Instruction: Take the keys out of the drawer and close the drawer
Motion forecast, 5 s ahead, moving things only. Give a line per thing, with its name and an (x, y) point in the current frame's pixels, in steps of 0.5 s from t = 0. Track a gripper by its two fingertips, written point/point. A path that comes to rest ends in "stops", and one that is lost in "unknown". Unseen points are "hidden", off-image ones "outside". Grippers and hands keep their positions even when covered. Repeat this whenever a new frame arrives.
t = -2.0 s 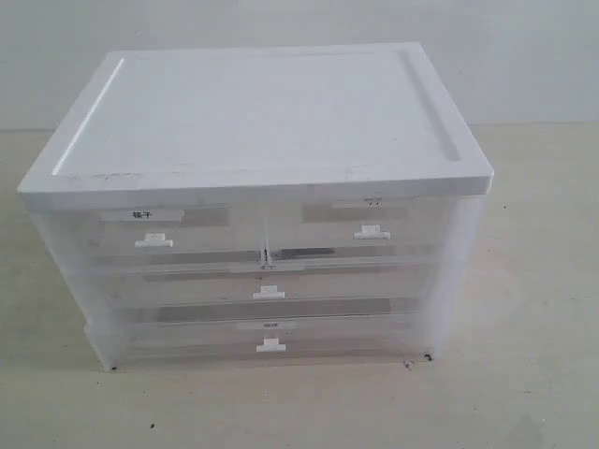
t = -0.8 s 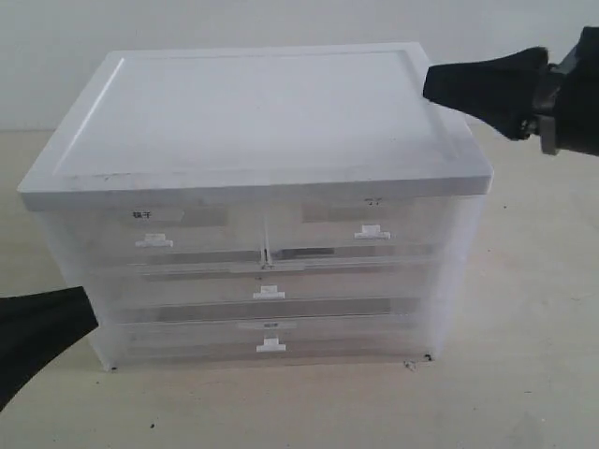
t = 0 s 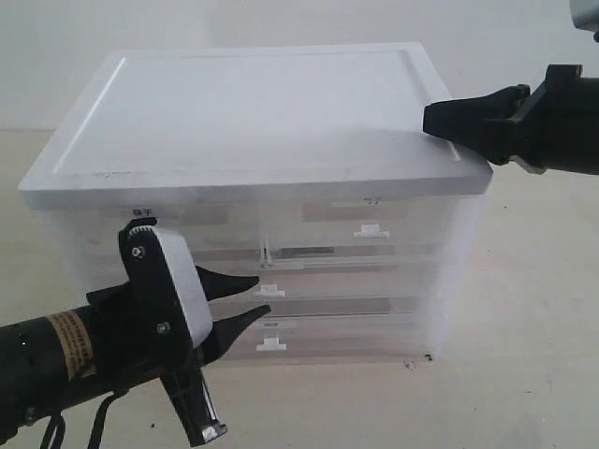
bunch of keys with blue fob: hidden hidden hidden hidden hidden hidden hidden hidden hidden (281, 272) (284, 299)
wide translucent drawer: (264, 259) (264, 259) (264, 258) (263, 256) (263, 256) (263, 256) (263, 256) (263, 256) (263, 264) (264, 301) (266, 332)
robot's left gripper: (253, 282)/(264, 311) (288, 304)/(292, 346) (283, 287)/(283, 320) (273, 285)/(273, 290) (275, 324)/(275, 329) (261, 283)/(263, 322) (269, 268)/(270, 306) (263, 285)/(263, 290) (265, 302)/(265, 307) (268, 350)/(268, 356) (283, 420)/(283, 428)

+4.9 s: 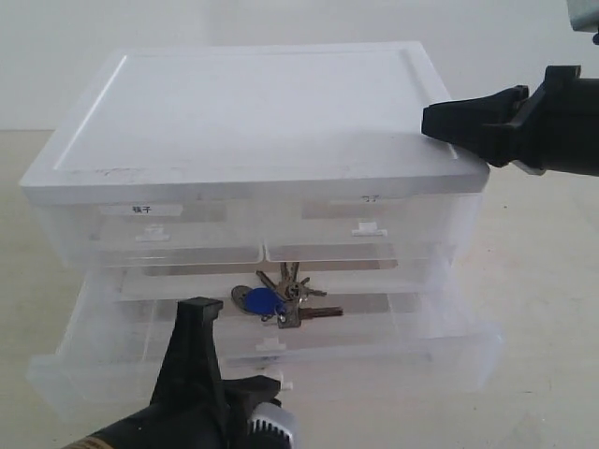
bunch of keys with blue fob: (284, 298) (284, 299) (284, 300) (284, 301) (284, 301) (284, 301) (284, 321) (285, 346) (283, 358) (283, 358) (275, 350)
wide translucent drawer: (266, 332) (266, 334) (266, 335) (267, 337) (267, 337) (267, 337) (270, 358) (273, 385) (275, 394) (275, 394) (261, 384)
white plastic drawer cabinet: (256, 199) (256, 199) (256, 199) (256, 199) (256, 199) (256, 199) (253, 204) (248, 210) stops
robot's left gripper: (275, 395)/(275, 402) (290, 407)/outside (279, 242)/(324, 303) (262, 262)/(319, 307) (287, 284)/(338, 339) (270, 322)/(288, 408) (289, 381)/(291, 392) (289, 437)/(290, 447) (288, 382)/outside (153, 247)/(199, 296) (182, 246)/(227, 289)

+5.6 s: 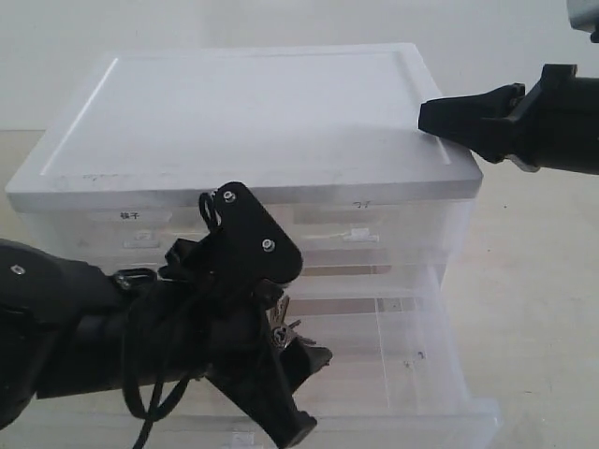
bunch of keys with blue fob: (266, 340) (264, 342) (262, 332) (261, 330) (251, 313) stops
wide translucent drawer: (243, 372) (243, 373) (241, 357) (241, 355) (238, 336) (238, 336) (238, 336) (238, 336) (237, 335) stops
white plastic drawer cabinet: (246, 201) (246, 201) (247, 198) (247, 197) (250, 192) stops
robot's left gripper: (279, 304)/(323, 365) (270, 318)/(282, 340) (247, 235)/(250, 240) (244, 214)/(284, 264) (309, 256)/(353, 305) (99, 77)/(133, 100) outside (196, 198)/(199, 201) (155, 276)/(185, 326) (202, 270)/(237, 330) (235, 261)/(266, 323)

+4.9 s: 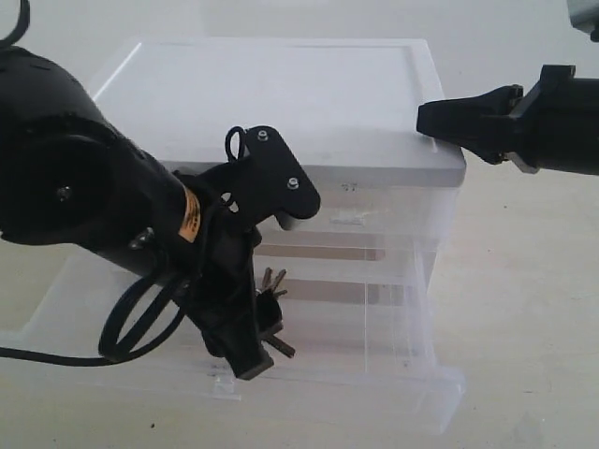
bunch of keys with blue fob: (249, 311) (247, 308) (244, 304) (241, 299) (241, 302) (244, 305) (239, 299) (203, 244) (116, 201) (2, 239) (6, 266)
robot's left gripper: (240, 266)/(272, 330) (211, 265)/(258, 314) (226, 282)/(274, 326) (226, 293)/(229, 297) (214, 264)/(269, 320) (231, 279)/(272, 306) (246, 284)/(262, 297) (202, 211)/(221, 224) (55, 99)/(79, 113) outside outside

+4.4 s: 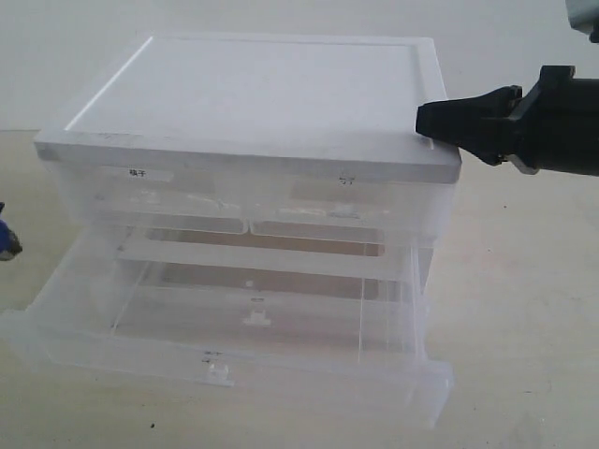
bunch of keys with blue fob: (2, 236) (5, 253) (9, 322) (54, 334) (68, 338) (68, 338) hidden hidden hidden hidden (68, 338)
wide translucent drawer: (231, 321) (231, 321) (231, 321) (231, 321) (231, 321) (231, 321) (231, 318) (245, 279) (256, 245) (259, 233) (259, 233)
robot's left gripper: outside outside outside/(15, 264) outside/(44, 272) outside/(1, 206) (150, 423)/(152, 428) (185, 373)/(188, 377) (228, 312)/(232, 315) (254, 263)/(258, 266) (254, 248)/(258, 250) (265, 355)/(268, 360)

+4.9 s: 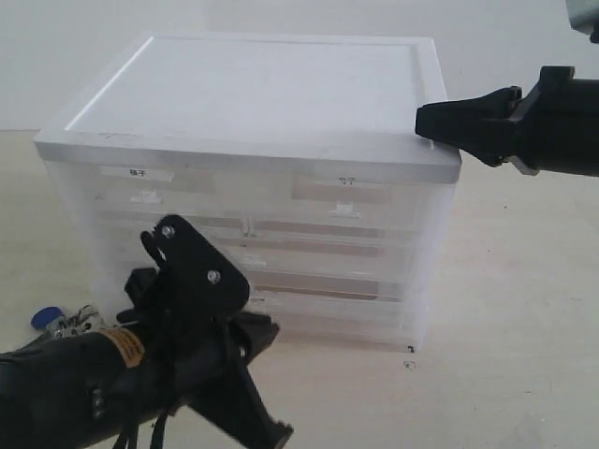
wide translucent drawer: (259, 233) (259, 233) (259, 233) (259, 233) (258, 222) (262, 223) (267, 225) (270, 227) (264, 229) stops
white plastic drawer cabinet: (254, 185) (254, 183) (255, 181) (255, 181) (255, 174) (258, 174) (261, 175) (263, 175) (258, 177) stops
robot's left gripper: (270, 326)/(273, 329) (253, 316)/(256, 319) (256, 302)/(259, 305) (140, 271)/(145, 273) outside (26, 53)/(30, 52) (81, 134)/(84, 133) (63, 161)/(67, 160) (33, 139)/(37, 138) outside outside
robot's right gripper: (412, 125)/(413, 124) (414, 125)/(414, 125) (414, 125)/(415, 125) (414, 125)/(415, 125) (414, 125)/(414, 125) (511, 142)/(512, 142) (439, 147)/(439, 147) (432, 149)/(432, 149) (430, 147)/(430, 147) (494, 64)/(495, 64) outside

